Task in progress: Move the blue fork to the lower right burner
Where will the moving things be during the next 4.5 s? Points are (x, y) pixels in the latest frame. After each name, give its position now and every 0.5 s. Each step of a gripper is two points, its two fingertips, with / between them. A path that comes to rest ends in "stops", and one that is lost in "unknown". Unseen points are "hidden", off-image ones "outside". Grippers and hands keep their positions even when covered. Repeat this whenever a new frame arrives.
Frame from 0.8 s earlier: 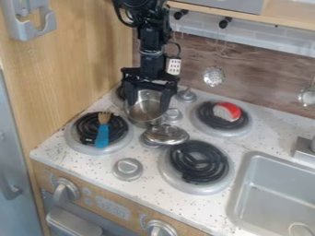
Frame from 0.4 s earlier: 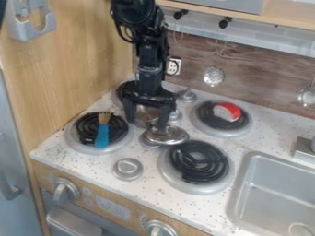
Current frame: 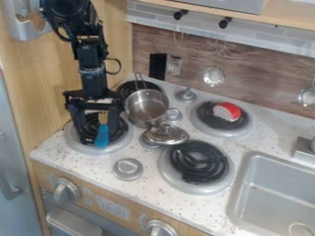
blue-handled fork: (103, 130) (103, 130) (103, 130) (103, 130) (102, 131) (120, 132) (150, 134) (175, 140) (181, 152) (188, 155)
black robot gripper: (81, 133)/(113, 134) (73, 134)/(105, 135) (73, 138)/(107, 138) (81, 151)/(112, 152) (87, 161)/(110, 163) (107, 162)/(125, 165) (136, 163)/(153, 168) (160, 168)/(177, 174) (162, 178)/(178, 185) (157, 177)/(186, 187)

